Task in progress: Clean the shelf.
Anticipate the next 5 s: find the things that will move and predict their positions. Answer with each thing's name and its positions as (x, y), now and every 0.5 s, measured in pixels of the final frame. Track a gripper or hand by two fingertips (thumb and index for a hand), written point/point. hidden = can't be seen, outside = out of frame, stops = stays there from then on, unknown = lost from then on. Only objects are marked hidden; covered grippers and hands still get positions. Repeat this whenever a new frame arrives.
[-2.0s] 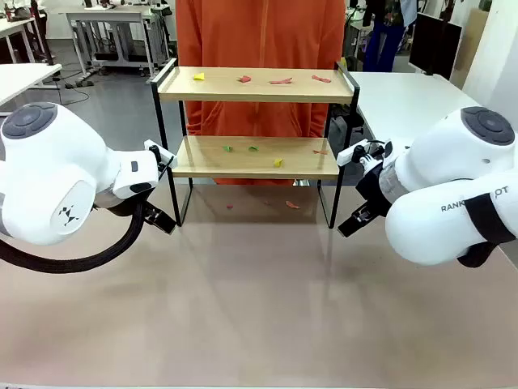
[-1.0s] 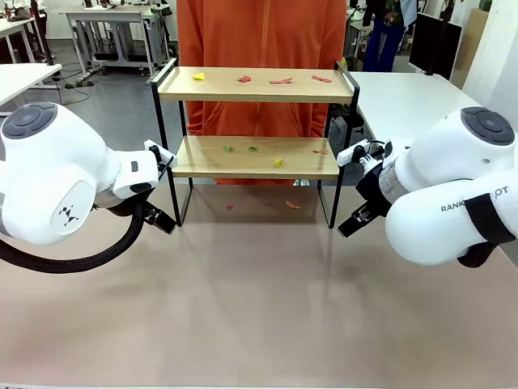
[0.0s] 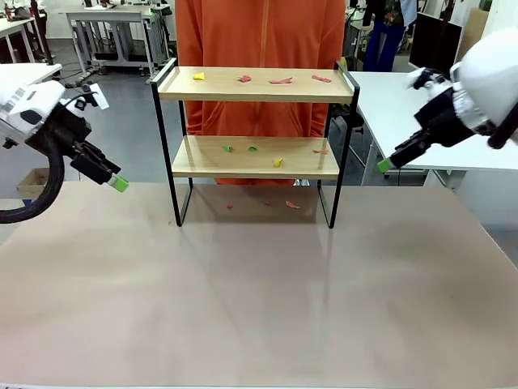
teal microfiber duster: hidden hidden hidden hidden hidden hidden hidden hidden (338, 124) (382, 94) (388, 98)
hand on the right: outside outside outside outside outside outside outside outside (348, 112)/(349, 125) (393, 87)/(388, 102) (401, 91)/(395, 107)
robot's left gripper: (125, 189)/(120, 173) (120, 188)/(121, 170) (120, 185)/(121, 167) (112, 167)/(116, 153) (115, 171)/(119, 154) (111, 161)/(118, 144) (100, 151)/(110, 135) (95, 147)/(107, 132) stops
robot's right gripper: (397, 155)/(381, 169) (404, 164)/(399, 178) (406, 153)/(401, 167) (413, 141)/(415, 151) (415, 143)/(422, 155) (411, 141)/(419, 153) (410, 136)/(418, 149) stops

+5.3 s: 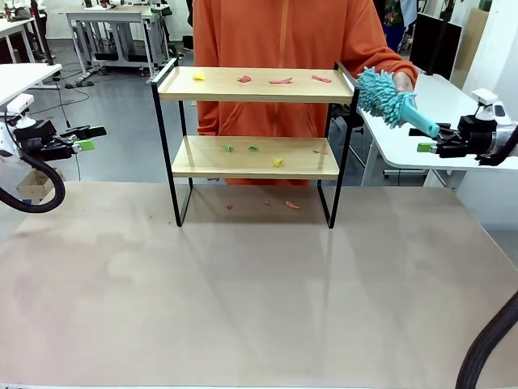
teal microfiber duster: (392, 100) (388, 99) (383, 94) (380, 92) (380, 92) (379, 93) (379, 94) (378, 95) stops
hand on the right: (405, 94)/(399, 110) (400, 93)/(395, 109) (394, 87)/(389, 103) (390, 84)/(386, 100) (389, 85)/(385, 101) (389, 86)/(385, 102) (388, 87)/(384, 103) (388, 87)/(384, 103) (388, 88)/(383, 104) stops
robot's right gripper: (410, 135)/(419, 147) (426, 130)/(435, 143) (503, 80)/(509, 89) outside/(516, 44) outside (504, 56)/(482, 57) (487, 82)/(448, 77) (442, 104)/(404, 102) (450, 97)/(411, 94) (421, 111)/(383, 107) (419, 116)/(381, 116)

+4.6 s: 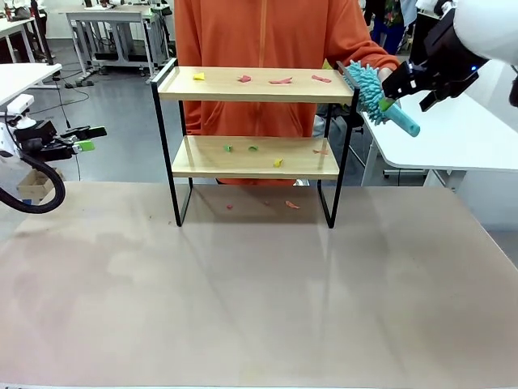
teal microfiber duster: (378, 97) (377, 98) (376, 98) (376, 95) (380, 93) (390, 103) (389, 103) (395, 102) (431, 117) (455, 159) (451, 224)
hand on the right: (386, 89)/(383, 105) (384, 90)/(382, 106) (385, 89)/(382, 106) (387, 86)/(383, 104) (391, 83)/(386, 100) (373, 136)/(388, 148) outside outside outside outside outside
robot's right gripper: (421, 111)/(382, 109) (417, 120)/(380, 120) (410, 126)/(385, 126) (407, 127)/(390, 127) (409, 127)/(404, 127) (417, 131)/(412, 130) (417, 130)/(411, 130) (421, 129)/(415, 129) (489, 130)/(484, 132) outside outside

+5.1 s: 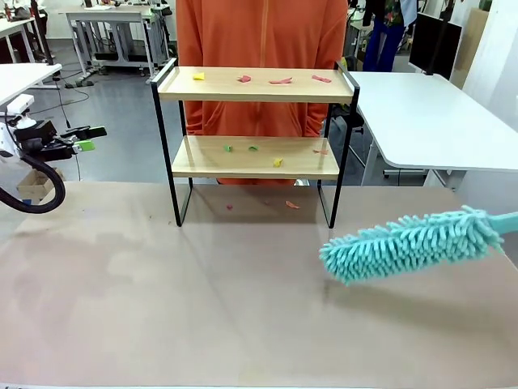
teal microfiber duster: (449, 237) (429, 248) (431, 249) (431, 249) (430, 248) (428, 247) (379, 196) (306, 146) (286, 138) (268, 139) (212, 130)
robot's right gripper: outside outside outside outside outside outside (477, 196)/(478, 200) (362, 155)/(358, 156) (344, 151)/(339, 152) (319, 156)/(313, 157) (239, 146)/(232, 146)

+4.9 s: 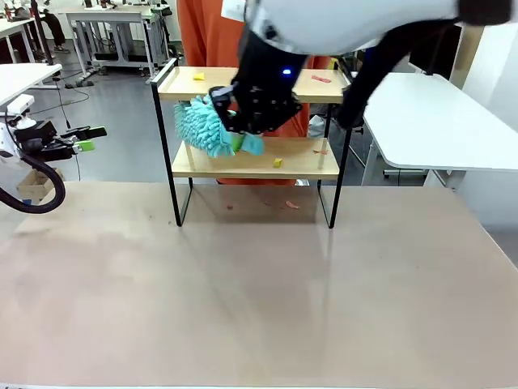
teal microfiber duster: (213, 130) (210, 130) (206, 130) (200, 134) (194, 136) (193, 143) (194, 147) (197, 148) (241, 150) (285, 153) (318, 152)
green paper scrap: hidden hidden (227, 148) hidden hidden hidden hidden hidden hidden hidden (311, 220)
yellow paper scrap: (278, 162) (278, 162) (278, 162) (278, 162) (278, 162) (278, 162) hidden hidden hidden hidden (315, 228)
pink paper scrap: (320, 152) (320, 152) (320, 152) (320, 152) (320, 152) (320, 152) hidden hidden hidden hidden (349, 199)
robot's right gripper: (247, 148)/(240, 148) (214, 146)/(207, 145) (213, 148)/(206, 147) (203, 153)/(196, 152) (186, 158)/(180, 157) (182, 173)/(176, 172) (183, 180)/(177, 180) (187, 182)/(181, 181) (228, 194)/(222, 193) (280, 203)/(274, 202) (329, 206)/(323, 205)

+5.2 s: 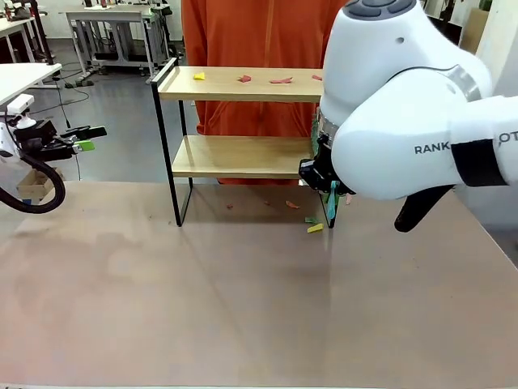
teal microfiber duster: (329, 151) (327, 152) (300, 147) (320, 180) (352, 222) (394, 265) (424, 289) (429, 293) stops
robot's right gripper: (333, 203)/(327, 202) (329, 202)/(323, 201) (326, 184)/(320, 183) (316, 212)/(312, 214) (377, 239)/(374, 243) (502, 280)/(503, 285) outside outside stops

